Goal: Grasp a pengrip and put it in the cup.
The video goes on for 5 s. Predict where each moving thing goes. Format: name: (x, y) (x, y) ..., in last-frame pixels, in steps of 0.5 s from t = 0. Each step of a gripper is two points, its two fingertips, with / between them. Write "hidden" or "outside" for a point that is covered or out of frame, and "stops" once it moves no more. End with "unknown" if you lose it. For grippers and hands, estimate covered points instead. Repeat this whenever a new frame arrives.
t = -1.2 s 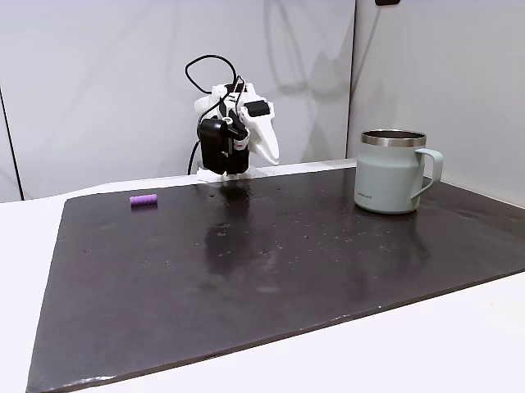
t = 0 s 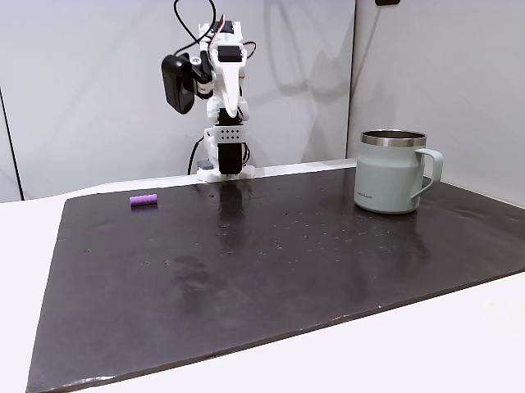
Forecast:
purple pen grip: (144, 200) (144, 200) (144, 200) (144, 200) (149, 183) (162, 142) (174, 101) (212, 86) (279, 91) (340, 98) (381, 106)
white robot gripper: (232, 117)/(231, 115) (160, 117)/(162, 114) (132, 155)/(138, 151) (136, 188)/(140, 183) (148, 187)/(149, 182) (162, 145)/(162, 141) (175, 102)/(176, 99) (214, 88)/(213, 85) (282, 92)/(277, 90) (345, 99)/(336, 97) (388, 107)/(377, 104)

